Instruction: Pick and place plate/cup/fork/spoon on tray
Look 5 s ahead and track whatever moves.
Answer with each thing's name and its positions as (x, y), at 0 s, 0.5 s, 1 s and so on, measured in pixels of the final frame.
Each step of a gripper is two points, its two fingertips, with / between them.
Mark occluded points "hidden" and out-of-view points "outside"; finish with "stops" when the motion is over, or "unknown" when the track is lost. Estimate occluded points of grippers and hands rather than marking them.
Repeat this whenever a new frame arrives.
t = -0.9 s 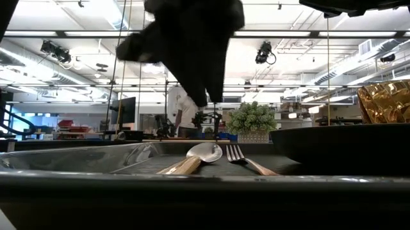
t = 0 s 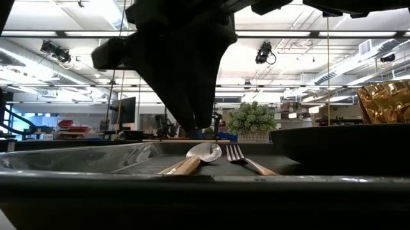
spoon with wooden handle: (197, 159) (197, 159) (197, 159) (197, 159) (197, 159) (195, 161) (201, 160) (215, 155) (212, 154) stops
dark gray tray: (205, 188) (205, 188) (205, 188) (205, 188) (205, 188) (205, 188) (206, 187) (231, 181) (233, 180) stops
robot's left gripper: (194, 127)/(208, 124) (202, 142)/(213, 143) (203, 149)/(212, 149) (180, 153)/(210, 153) (191, 168)/(213, 168) (194, 173)/(204, 173) (196, 174)/(206, 174) (212, 169)/(221, 168) (211, 169)/(230, 167) (203, 138)/(223, 136) (238, 101)/(246, 102)
robot's right gripper: (307, 0)/(304, 1) outside outside outside outside/(305, 0) outside outside outside outside outside outside

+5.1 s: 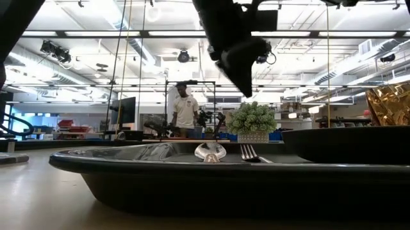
robot's left gripper: (244, 95)/(249, 98) (228, 70)/(229, 74) (239, 77)/(240, 79) (214, 44)/(214, 42) (173, 31)/(171, 28) (131, 26)/(127, 19) (92, 26)/(87, 21) (90, 29)/(88, 27) stops
robot's right gripper: outside (311, 0)/(310, 2) (324, 2)/(322, 6) (326, 19)/(324, 22) (326, 27)/(324, 31) (322, 36)/(322, 39) stops

